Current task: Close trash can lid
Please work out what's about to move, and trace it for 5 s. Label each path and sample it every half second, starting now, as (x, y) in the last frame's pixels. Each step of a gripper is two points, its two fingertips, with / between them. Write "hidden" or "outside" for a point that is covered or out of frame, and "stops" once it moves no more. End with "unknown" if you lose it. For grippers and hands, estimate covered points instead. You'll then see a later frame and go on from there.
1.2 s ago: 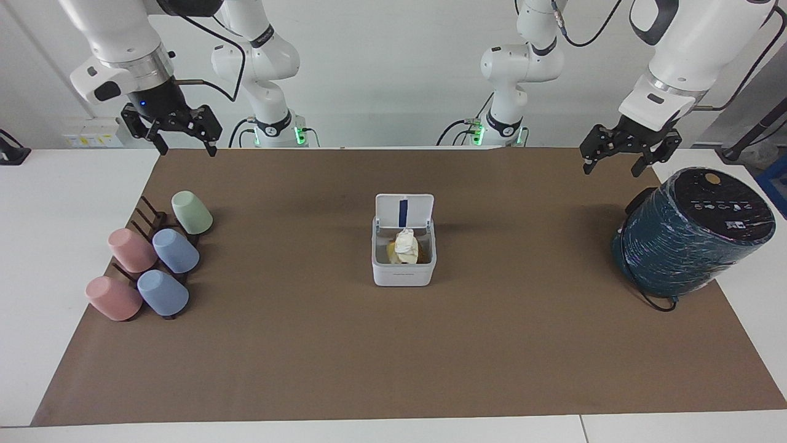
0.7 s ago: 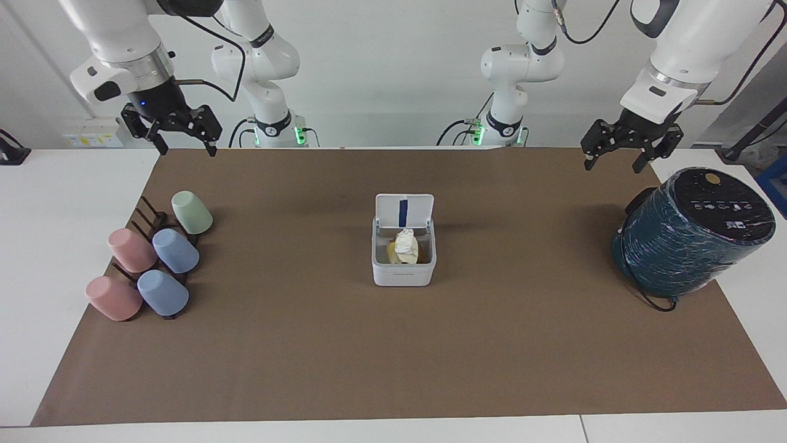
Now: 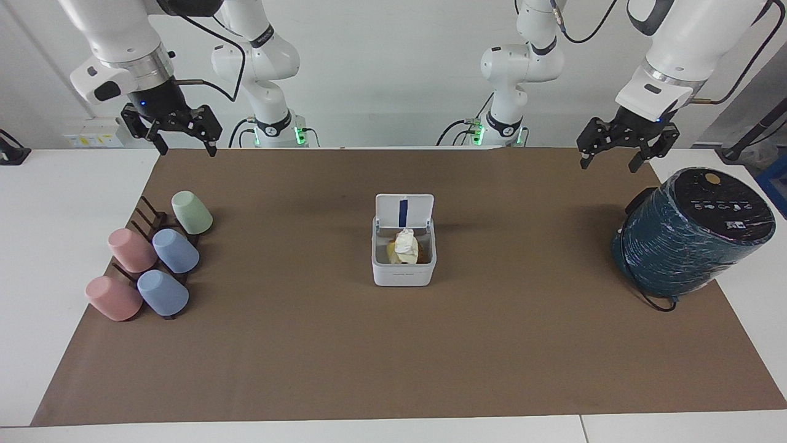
white trash can lid: (405, 210) (405, 210) (405, 210) (405, 210) (405, 210) (405, 210) (405, 212) (405, 217) (403, 221) (403, 228) (403, 236)
robot's left gripper: (589, 165)/(635, 167) (564, 159)/(609, 162) (492, 165)/(528, 165) (456, 173)/(467, 173) (434, 175)/(435, 175) (412, 178)/(413, 178) (406, 194)/(406, 194) (406, 208)/(407, 207) (407, 223)/(408, 223) (411, 232)/(411, 232) (408, 254)/(409, 254)

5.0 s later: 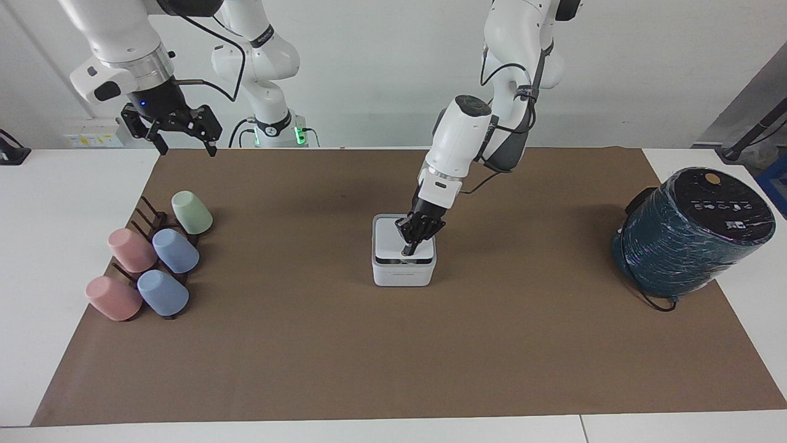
robot's left gripper: (409, 254)/(409, 254) (408, 260)/(408, 260) (407, 261)/(408, 261) (408, 250)/(409, 250) (463, 224)/(465, 224) (568, 203)/(570, 203) (584, 179)/(598, 179) (571, 171)/(614, 169) (571, 172)/(615, 170) (573, 178)/(617, 176) (572, 178)/(617, 177)

